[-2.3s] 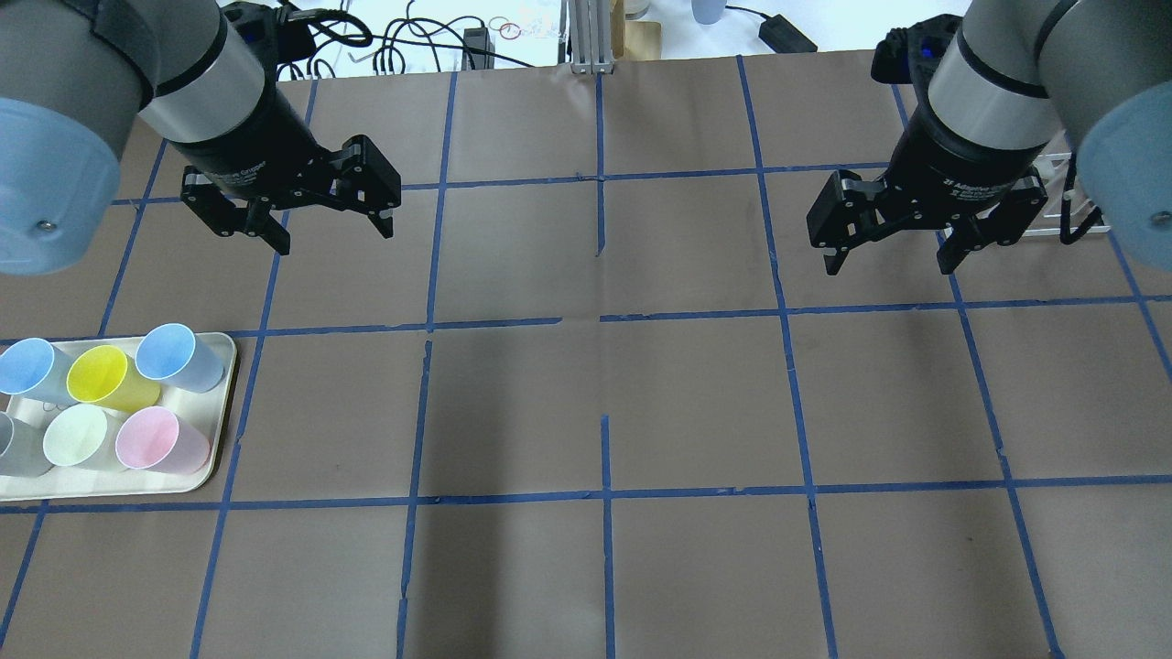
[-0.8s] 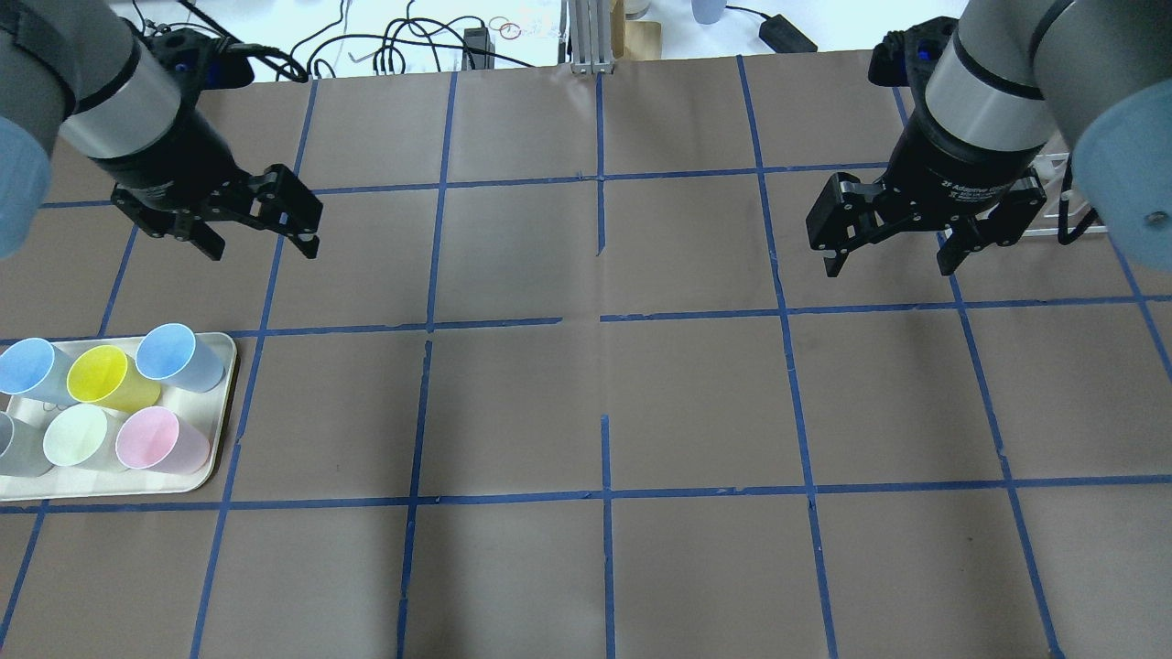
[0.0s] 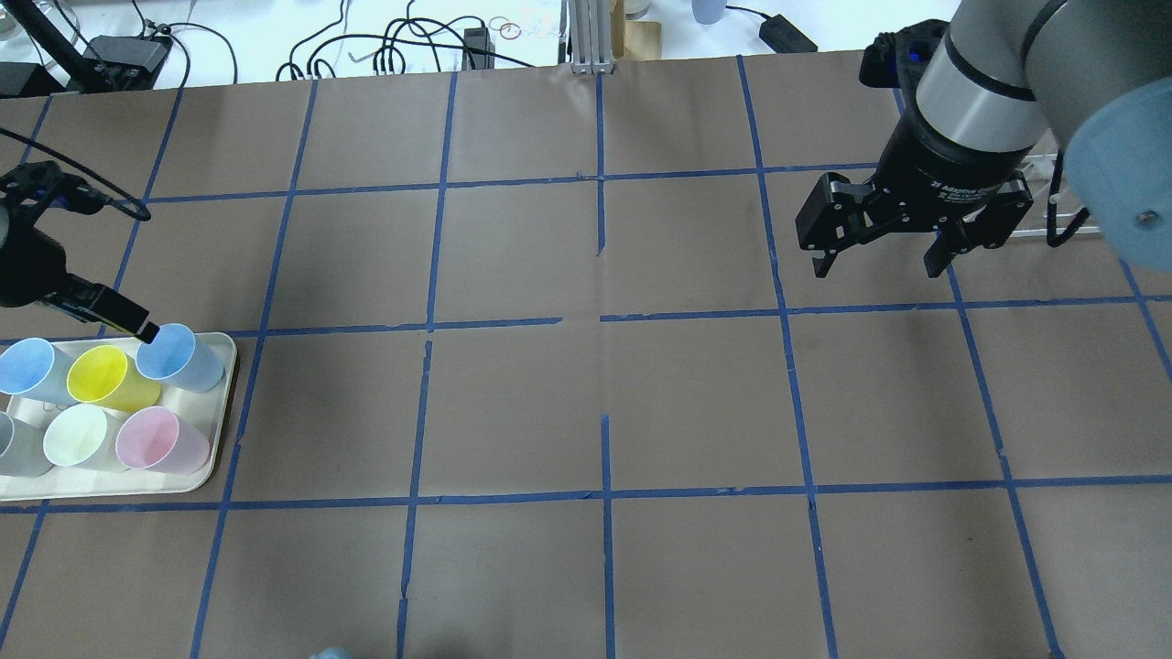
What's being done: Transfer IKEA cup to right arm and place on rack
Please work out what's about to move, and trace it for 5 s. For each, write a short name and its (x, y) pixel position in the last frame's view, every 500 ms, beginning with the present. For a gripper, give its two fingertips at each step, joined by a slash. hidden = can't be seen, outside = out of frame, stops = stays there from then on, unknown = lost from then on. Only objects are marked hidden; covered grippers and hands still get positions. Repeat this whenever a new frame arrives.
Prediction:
yellow cup: (114, 379) (114, 379) (114, 379) (115, 379) (117, 379) (113, 374) (100, 350) (88, 327) (92, 299) (218, 239) (339, 188)
robot's left gripper: (92, 315)/(152, 334) (41, 321)/(83, 360) (48, 330)/(78, 376) (65, 340)/(91, 381) (78, 348)/(101, 384) (93, 363)/(101, 376) (83, 360)/(84, 362) (35, 313)/(36, 314) (66, 296)/(67, 297) (189, 255)/(190, 254) (325, 213)/(326, 210)
robot's right gripper: (823, 268)/(924, 269) (781, 266)/(877, 274) (717, 247)/(807, 269) (638, 200)/(720, 246) (584, 128)/(651, 204) (585, 106)/(634, 197) (580, 107)/(623, 201) (571, 62)/(589, 172) (573, 80)/(583, 187) stops

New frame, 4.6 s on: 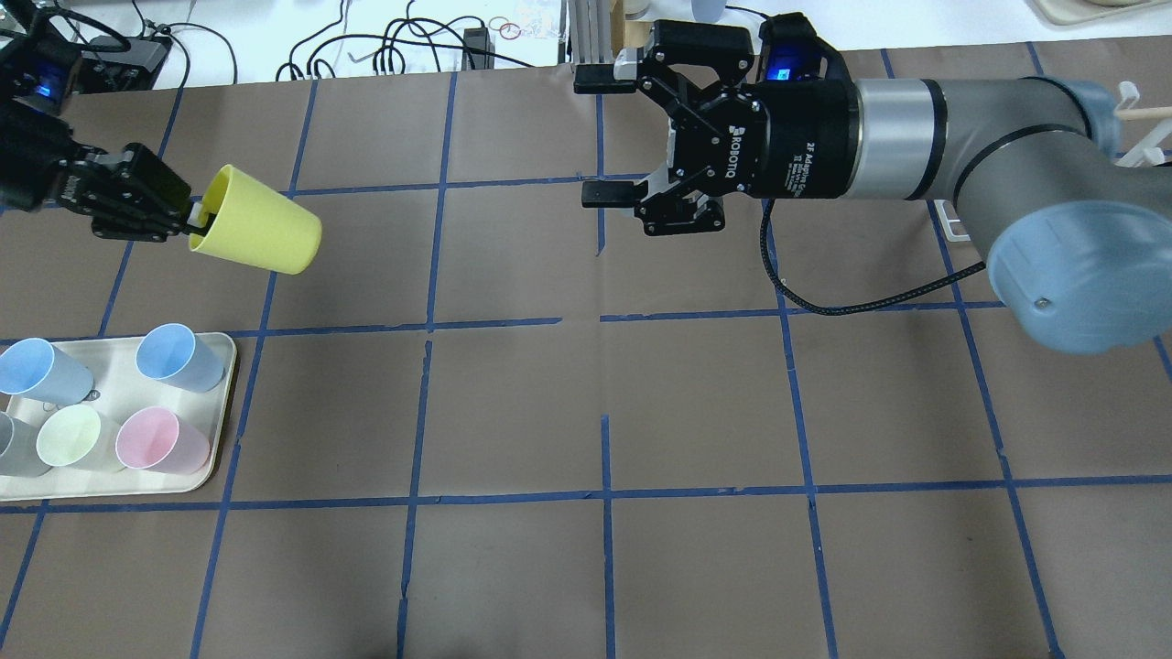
yellow cup: (255, 221) (364, 173) (421, 125) (464, 129) (494, 133) (497, 130) (500, 125) (500, 124) (496, 124) (491, 122) (547, 87)
robot's left gripper: (233, 239)/(235, 237) (349, 206)/(349, 203) (413, 160)/(412, 157) (473, 165)/(473, 162) (481, 172)/(481, 169) (485, 173)/(485, 170) (488, 163)/(488, 159) (489, 163)/(489, 160) (489, 164)/(489, 161) (489, 165)/(488, 161) (481, 197)/(475, 126)
robot's right gripper: (574, 84)/(582, 190) (577, 81)/(584, 186) (583, 66)/(584, 172) (585, 54)/(583, 164) (585, 59)/(583, 166) (571, 72)/(571, 177) (541, 76)/(546, 185) (538, 56)/(544, 172) (533, 67)/(538, 168) (530, 73)/(535, 155) (580, 44)/(579, 125)

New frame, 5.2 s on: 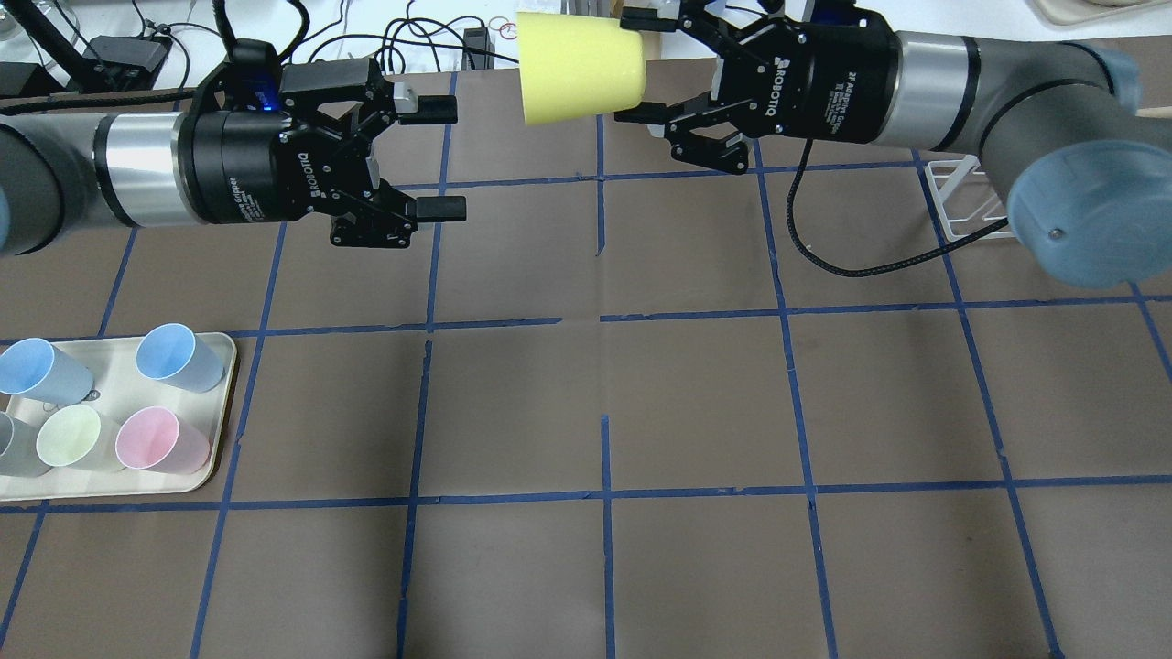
yellow cup: (580, 68) (683, 91) (778, 194) (896, 230) (992, 209) (1053, 188) (1074, 171) (1073, 156) (1060, 161) (1043, 174) (1033, 184)
robot's left gripper: (471, 205)/(464, 117) (436, 251)/(464, 183) (373, 283)/(445, 253) (267, 259)/(360, 243) (248, 219)/(344, 205) (252, 223)/(347, 214) (240, 227)/(337, 222) (239, 221)/(336, 219) stops
robot's right gripper: (621, 22)/(616, 104) (723, 32)/(724, 105) (790, 156)/(826, 201) (899, 208)/(956, 226) (988, 175)/(1046, 177) (1050, 164)/(1109, 156) (1076, 146)/(1133, 136) (1069, 136)/(1123, 126) (1057, 138)/(1109, 129) (1040, 153)/(1089, 145) (1026, 167)/(1072, 160)

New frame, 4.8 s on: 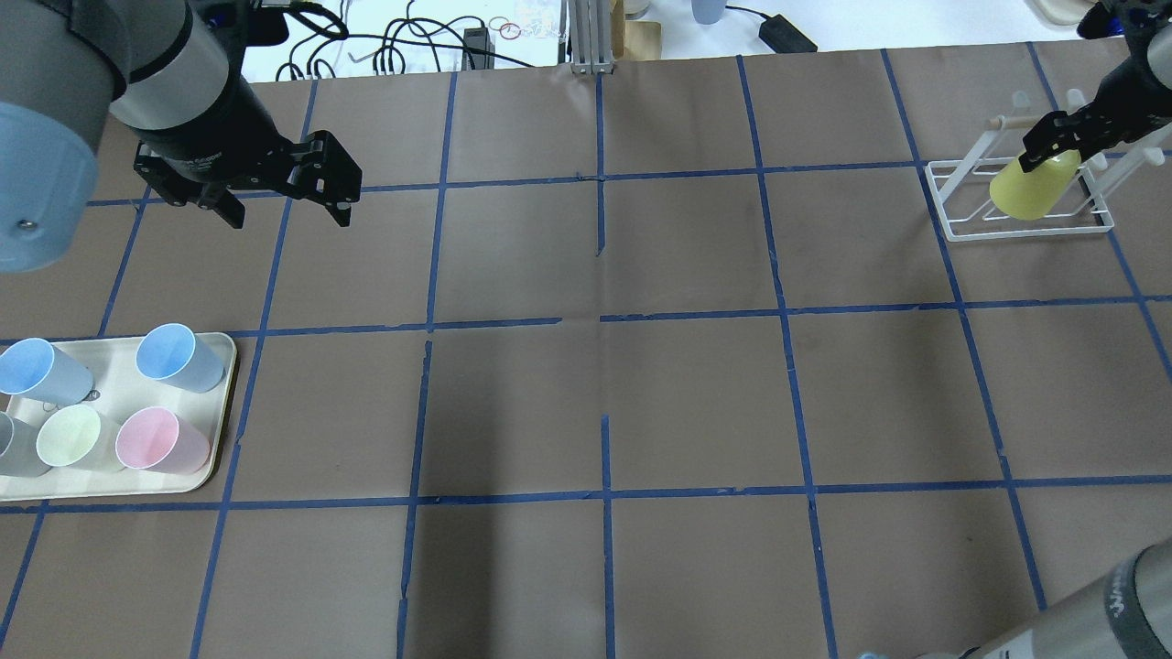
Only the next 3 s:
robot's right gripper: (1031, 161)/(1079, 154) (1023, 169)/(1069, 163) (1024, 161)/(1094, 152) (1040, 157)/(1122, 155) (918, 179)/(1012, 181) (831, 227)/(931, 230) (840, 249)/(945, 252)

